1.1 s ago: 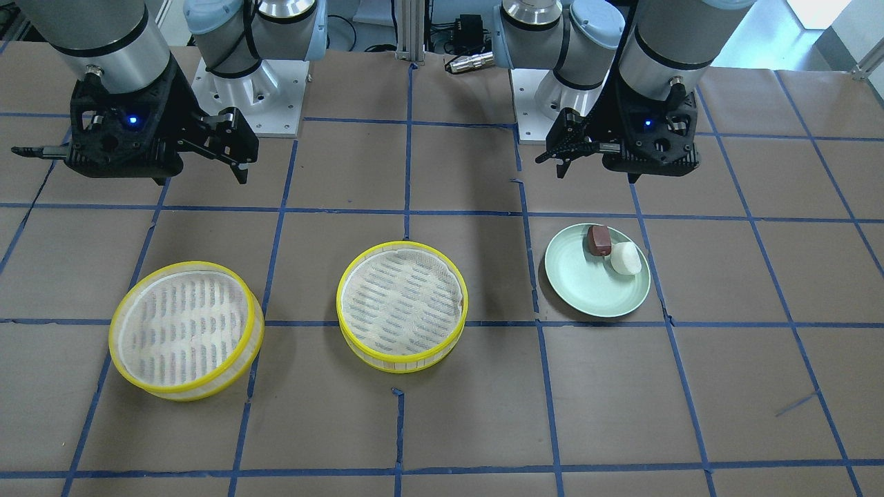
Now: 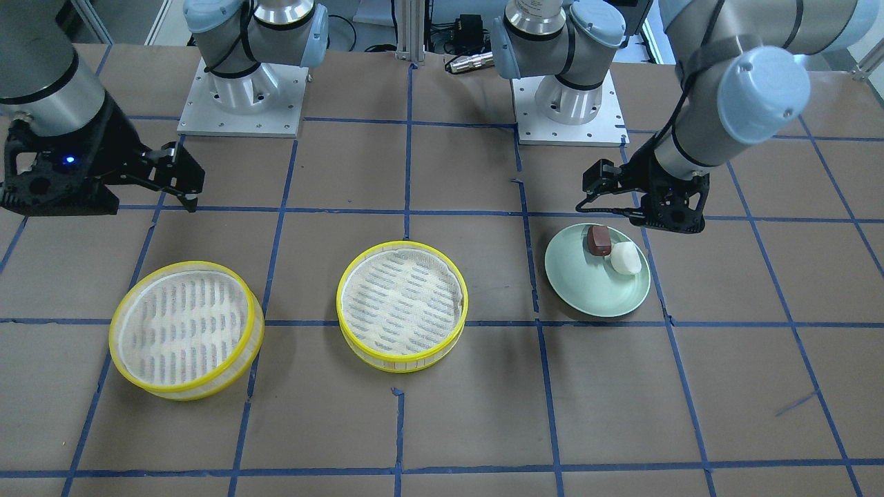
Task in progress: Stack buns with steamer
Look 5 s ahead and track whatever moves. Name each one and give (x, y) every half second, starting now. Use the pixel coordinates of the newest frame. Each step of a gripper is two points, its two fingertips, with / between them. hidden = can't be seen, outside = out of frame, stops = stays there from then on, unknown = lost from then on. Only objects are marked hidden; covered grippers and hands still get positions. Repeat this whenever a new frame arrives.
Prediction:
yellow-rimmed steamer tray: (186, 330) (186, 330) (186, 330) (186, 330) (185, 330) (184, 330) (199, 330) (230, 331) (260, 332) (309, 320) (362, 304)
white bun: (626, 258) (626, 258) (626, 258) (626, 258) (555, 260) (483, 263) (447, 267) (443, 272) (439, 278) hidden hidden
robot's left gripper: (639, 205)/(590, 198) (636, 251)/(596, 246) (636, 260)/(607, 257) (629, 263)/(625, 263) (616, 274)/(613, 274) (498, 272)/(496, 272) (446, 266)/(441, 266) (460, 266)/(430, 265) (470, 266)/(438, 265) (565, 270)/(528, 262) (620, 251)/(583, 239)
robot's right gripper: (193, 207)/(121, 210) (142, 266)/(78, 271) (130, 294)/(69, 300) (145, 311)/(87, 317) (147, 321)/(106, 324) (129, 324)/(121, 325) (115, 325)/(110, 325) (145, 322)/(140, 322) (178, 318)/(173, 317) (268, 290)/(263, 289) (322, 274)/(318, 272)

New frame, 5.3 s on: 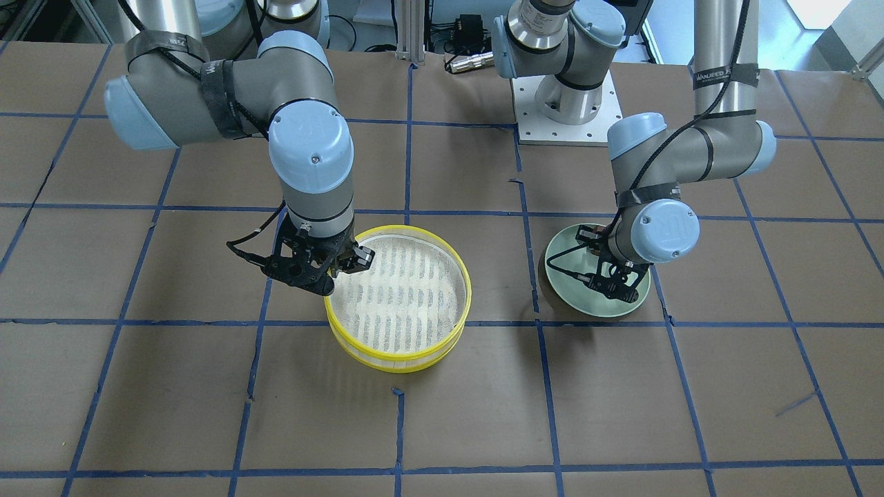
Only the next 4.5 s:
brown bun: hidden hidden (507, 251) (483, 251) (437, 250) (397, 268) (359, 297) stops
robot's left gripper: (616, 253)/(588, 243) (598, 259)/(591, 257) (538, 260)/(532, 258) (492, 256)/(489, 258) (442, 256)/(440, 258) (423, 258)/(419, 260) (434, 247)/(417, 255) (521, 252)/(480, 254) (586, 254)/(532, 249) (614, 164)/(550, 159)
robot's right gripper: (334, 270)/(330, 269) (340, 264)/(336, 262) (341, 262)/(335, 260) (339, 271)/(296, 260) (259, 236)/(193, 227) (242, 179)/(170, 172) (259, 158)/(189, 156) (248, 145)/(176, 142) (248, 146)/(176, 145) (250, 149)/(177, 150)

